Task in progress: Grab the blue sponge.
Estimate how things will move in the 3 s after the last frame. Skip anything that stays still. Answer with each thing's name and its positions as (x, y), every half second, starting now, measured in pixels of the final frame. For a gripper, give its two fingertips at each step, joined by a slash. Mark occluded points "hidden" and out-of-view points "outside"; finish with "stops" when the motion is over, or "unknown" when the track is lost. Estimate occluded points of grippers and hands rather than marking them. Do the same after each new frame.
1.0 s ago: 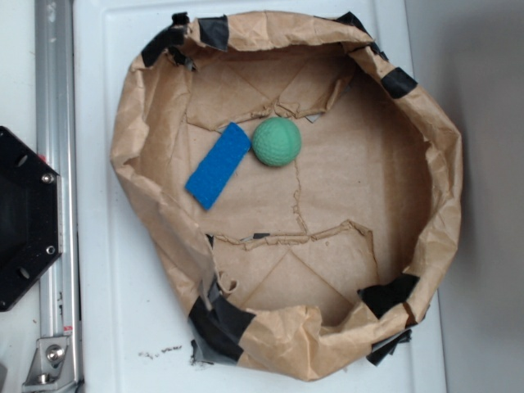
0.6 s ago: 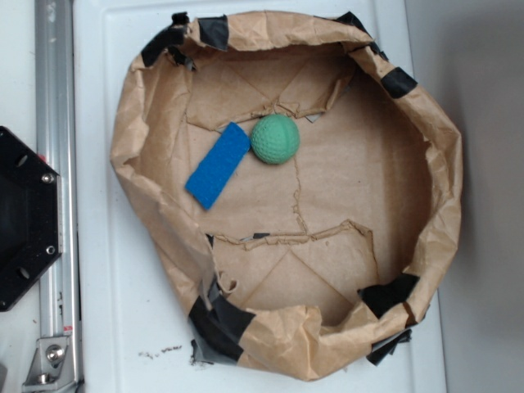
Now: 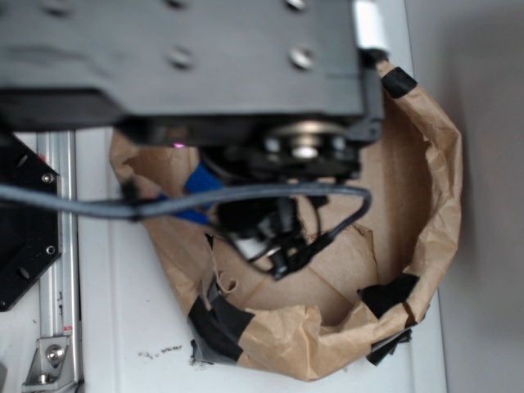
black robot gripper: (217, 135)/(282, 184) (212, 145)/(271, 186) (196, 151)/(252, 189) (191, 148)/(242, 180) (205, 151)/(228, 166) (243, 171)/(269, 188) (307, 206)/(337, 228)

